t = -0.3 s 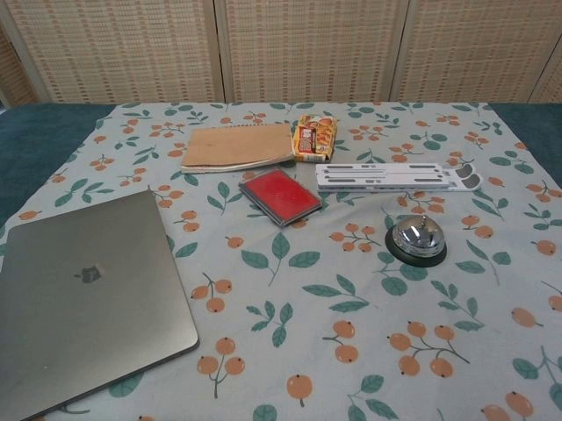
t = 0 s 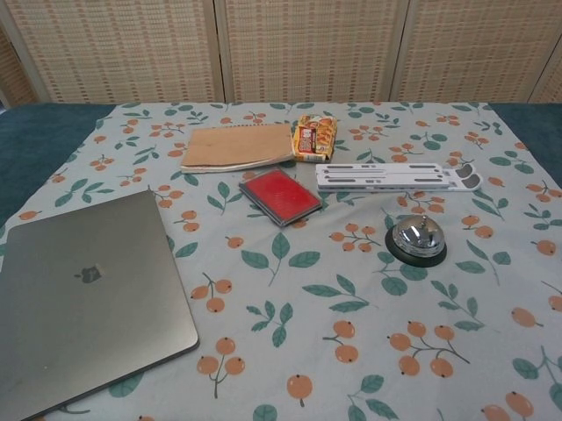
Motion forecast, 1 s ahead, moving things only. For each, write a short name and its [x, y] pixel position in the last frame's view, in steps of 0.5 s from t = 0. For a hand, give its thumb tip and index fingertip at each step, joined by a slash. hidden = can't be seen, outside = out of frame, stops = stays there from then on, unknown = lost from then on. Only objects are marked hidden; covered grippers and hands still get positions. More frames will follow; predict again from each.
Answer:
robot hand: outside [483, 224]/[416, 187] [449, 251]/[394, 220]

